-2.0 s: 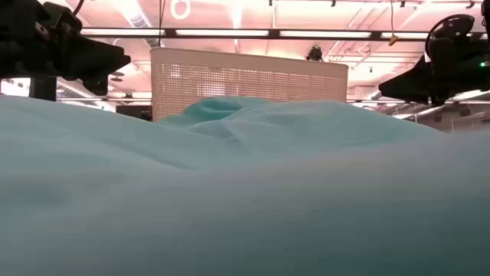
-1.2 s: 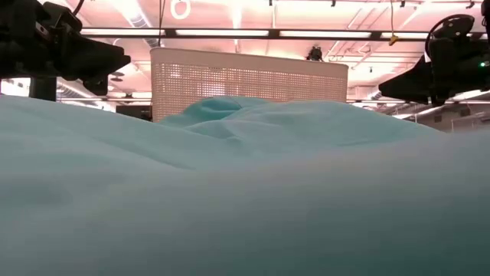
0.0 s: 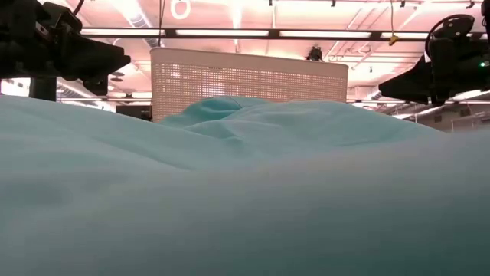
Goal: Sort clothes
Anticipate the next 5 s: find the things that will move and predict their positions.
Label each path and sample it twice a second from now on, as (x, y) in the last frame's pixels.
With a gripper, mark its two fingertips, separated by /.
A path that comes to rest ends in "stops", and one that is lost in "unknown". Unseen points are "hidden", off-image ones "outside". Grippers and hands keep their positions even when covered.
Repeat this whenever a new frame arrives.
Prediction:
robot's right gripper: (379, 88)/(382, 93) (379, 88)/(382, 93) (379, 88)/(382, 93) (379, 85)/(381, 91) (381, 49)/(385, 62) (388, 23)/(397, 26) (389, 28)/(397, 30) (392, 65)/(400, 64) (372, 106)/(384, 106) (372, 148)/(390, 145) (378, 172)/(391, 169)

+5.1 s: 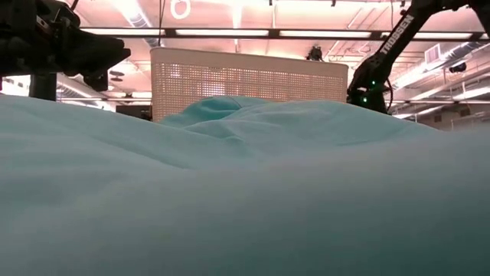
teal cloth: (249, 188) (249, 188) (249, 188) (249, 188) (249, 188) (249, 188) (249, 188) (249, 188) (251, 185) (259, 169) (268, 153)
light gray sock: hidden hidden (394, 67) (308, 30) hidden hidden hidden hidden hidden hidden hidden
robot's right gripper: (385, 173)/(392, 171) (387, 113)/(388, 113) (386, 27)/(387, 27) outside (262, 21)/(265, 26) outside/(290, 10) outside (396, 51)/(401, 58) (345, 112)/(346, 121) (342, 198)/(342, 198) outside

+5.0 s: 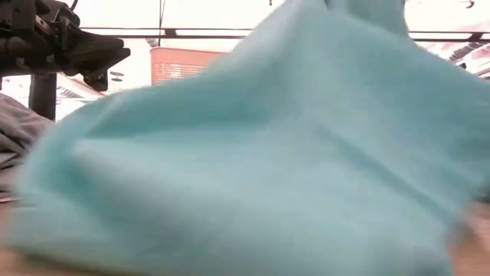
teal cloth: (268, 153) (249, 88) (230, 23) (264, 46) (259, 81) hidden hidden hidden hidden hidden hidden
white perforated basket: (249, 118) (249, 118) (249, 118) (249, 118) (249, 118) (249, 118) (249, 118) (260, 116) (263, 113) stops
robot's left gripper: (129, 52)/(123, 45) (129, 52)/(123, 45) (129, 52)/(123, 45) (129, 50)/(123, 42) (127, 26)/(122, 16) (132, 19)/(128, 8) (194, 31)/(192, 22) (276, 58)/(278, 50) (307, 58)/(309, 54) outside (362, 68)/(364, 59)
robot's right gripper: outside outside outside outside (256, 40)/(257, 41) (277, 61)/(281, 65) (315, 22)/(319, 30) outside/(397, 10) (448, 42)/(447, 50) (468, 37)/(465, 47) (483, 22)/(478, 38)

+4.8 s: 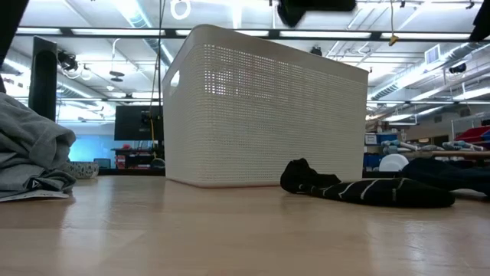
black striped sock: (364, 188) (364, 188) (357, 189) (349, 190) (390, 193) (388, 190) (377, 179) hidden (214, 46) hidden hidden
robot's left gripper: (355, 9)/outside (329, 169)/(331, 169) (307, 194)/(308, 194) (294, 198)/(294, 198) (337, 187)/(341, 185) (333, 194)/(342, 195) (343, 68)/(343, 68) outside (224, 75)/(226, 74) (221, 33)/(225, 29) (225, 10)/outside
robot's right gripper: (481, 26)/(477, 40) (486, 31)/(480, 45) (474, 30)/(466, 41) (482, 75)/(477, 81) outside outside/(484, 77) (485, 55)/(479, 72) (457, 68)/(455, 78) (451, 65)/(452, 78) (451, 66)/(451, 78) (445, 61)/(446, 74)

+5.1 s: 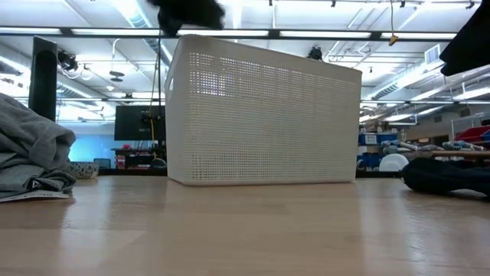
white perforated basket: (261, 115) (270, 119) (279, 123) stops
dark navy garment: (449, 176) (449, 176) (449, 176) (450, 177) (451, 177) (419, 108) (297, 37) (273, 25) (266, 103) hidden hidden
gray sock: hidden hidden hidden hidden hidden (404, 162) (345, 179) stops
robot's left gripper: (223, 25)/(224, 13) (210, 84)/(214, 80) (209, 98)/(215, 95) (193, 58)/(196, 50) (180, 66)/(179, 55) (170, 84)/(168, 74) (170, 85)/(168, 75) (170, 86)/(168, 77) (170, 86)/(168, 77) (168, 92)/(166, 84) (169, 89)/(166, 79)
robot's right gripper: (445, 60)/(445, 73) (443, 59)/(444, 72) (441, 62)/(442, 75) (488, 105)/(487, 114) (483, 199)/(485, 196) (418, 50)/(418, 50) outside outside (254, 63)/(258, 66) (282, 12)/(288, 21) outside/(348, 2)

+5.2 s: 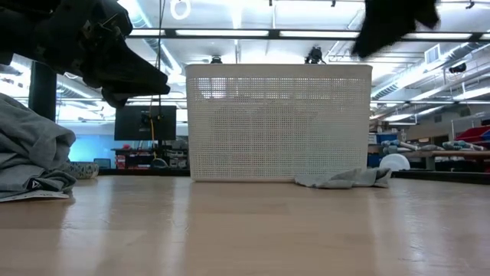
gray sock: (345, 179) (342, 180) (318, 128) (293, 76) hidden hidden hidden hidden hidden hidden hidden
gray garment with tag: (31, 151) (31, 151) (31, 151) (31, 151) (31, 151) (31, 151) (31, 152) (30, 155) (35, 150) (86, 119) (138, 109)
robot's left gripper: (169, 89)/(166, 79) (169, 89)/(167, 79) (168, 91)/(166, 82) (168, 90)/(166, 81) (167, 93)/(165, 83) (168, 92)/(166, 82) (135, 65)/(130, 55) (5, 90)/outside outside outside outside
robot's right gripper: (354, 58)/(362, 62) (327, 187)/(339, 186) (277, 81)/(277, 81) (287, 1)/(289, 1) (277, 30)/(285, 38) outside/(332, 8) (353, 94)/(357, 104) (335, 98)/(339, 107) (332, 93)/(337, 103) (330, 87)/(334, 98) (329, 87)/(333, 98)

